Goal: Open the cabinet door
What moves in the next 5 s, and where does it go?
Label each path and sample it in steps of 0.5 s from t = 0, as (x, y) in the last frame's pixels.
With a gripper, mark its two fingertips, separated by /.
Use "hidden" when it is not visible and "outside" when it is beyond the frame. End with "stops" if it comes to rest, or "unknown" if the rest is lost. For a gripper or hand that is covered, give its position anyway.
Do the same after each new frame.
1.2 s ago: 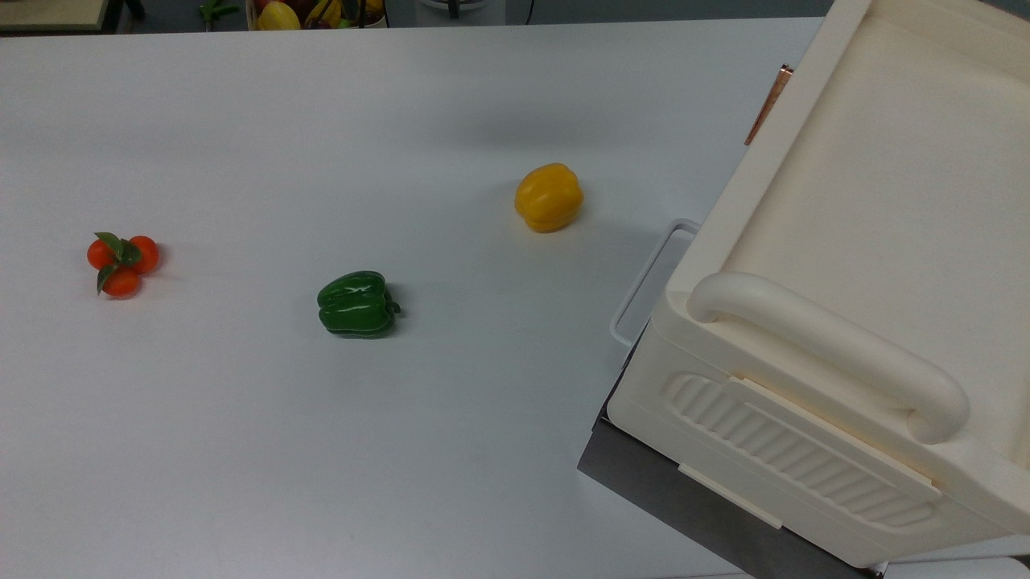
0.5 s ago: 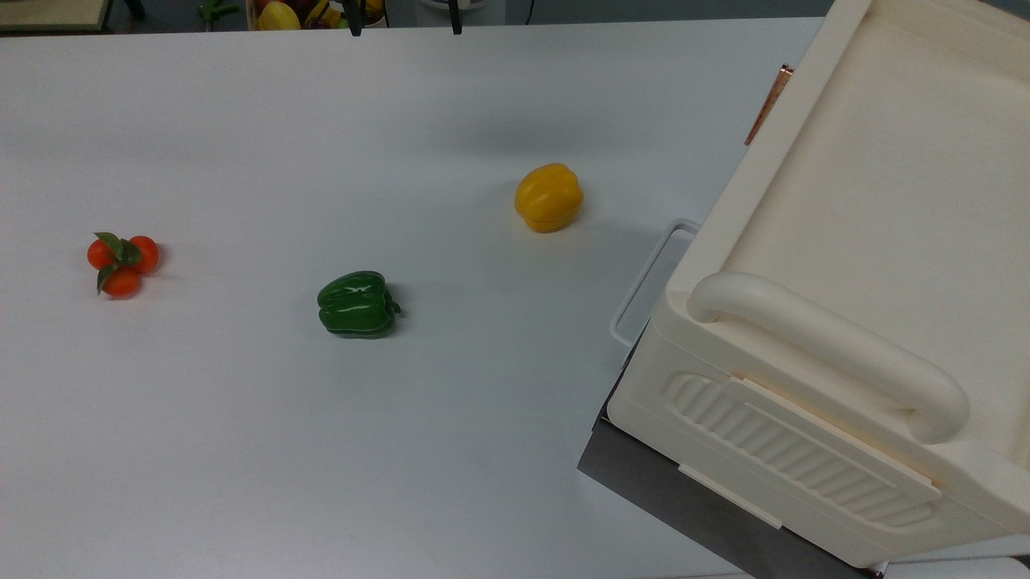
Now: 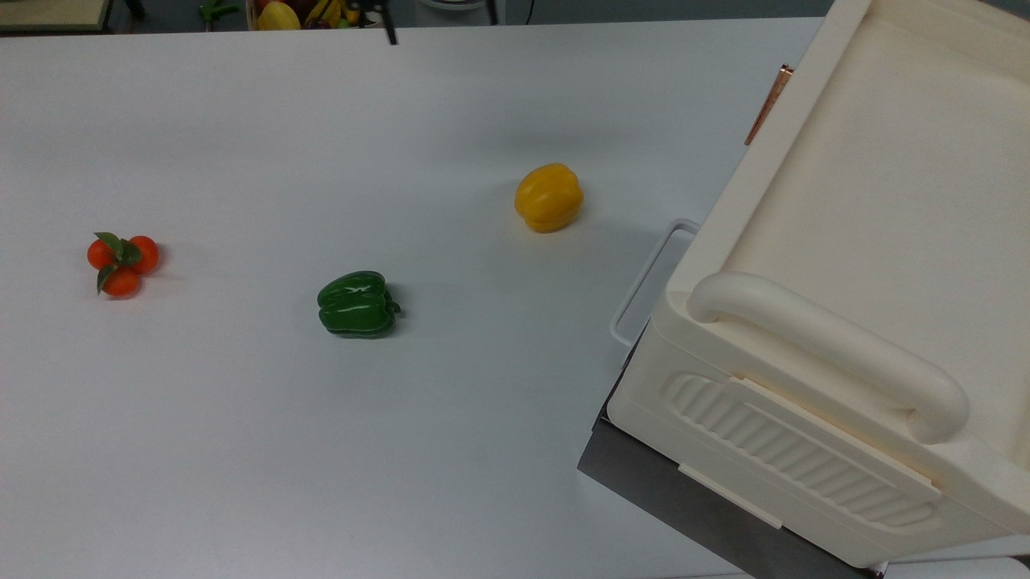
cream cabinet door with copper handle: (740, 187) (740, 187) (740, 187) (740, 187) (740, 187) (740, 187) (740, 187) (736, 185) (721, 180) (690, 175) (648, 177)
gripper: (401, 42)/(491, 24) (557, 54)/(636, 19) (670, 64)/(719, 25) (682, 90)/(703, 60) (711, 88)/(720, 71) (741, 93)/(749, 76) (769, 95)/(776, 79) (771, 93)/(775, 83) (742, 82)/(746, 73) (695, 71)/(700, 61) (615, 66)/(622, 57)

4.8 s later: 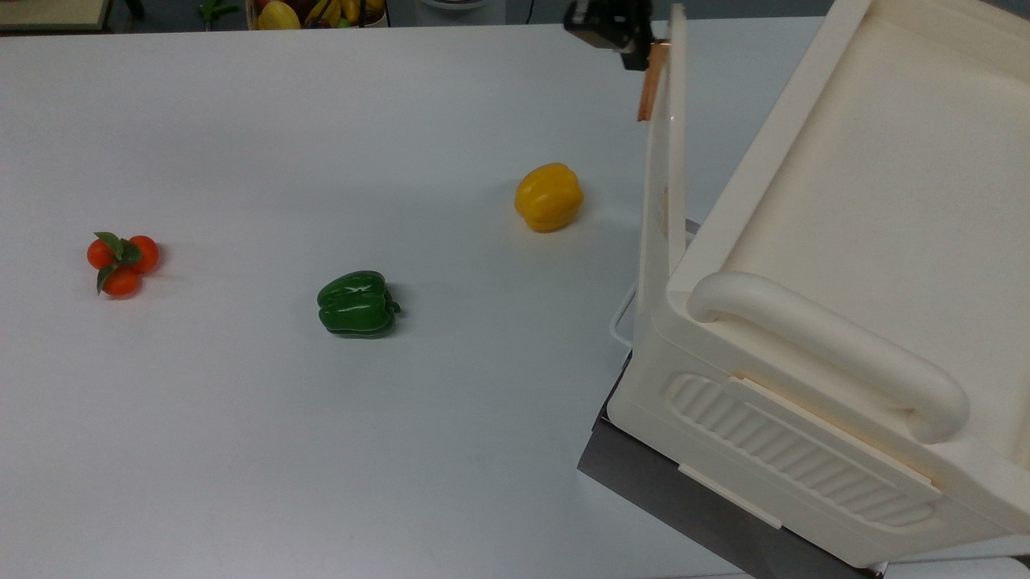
cream cabinet door with copper handle: (663, 174) (615, 183) (576, 197) (554, 207) (548, 212) (544, 215) (527, 230) (510, 248) (501, 259) (504, 254) (507, 249)
gripper: (645, 67)/(651, 57) (548, 80)/(558, 70) (453, 100)/(464, 91) (395, 115)/(409, 106) (408, 107)/(428, 94) (438, 118)/(461, 102) (400, 152)/(424, 139) (360, 183)/(388, 171) (297, 120)/(354, 94) (300, 22)/outside outside

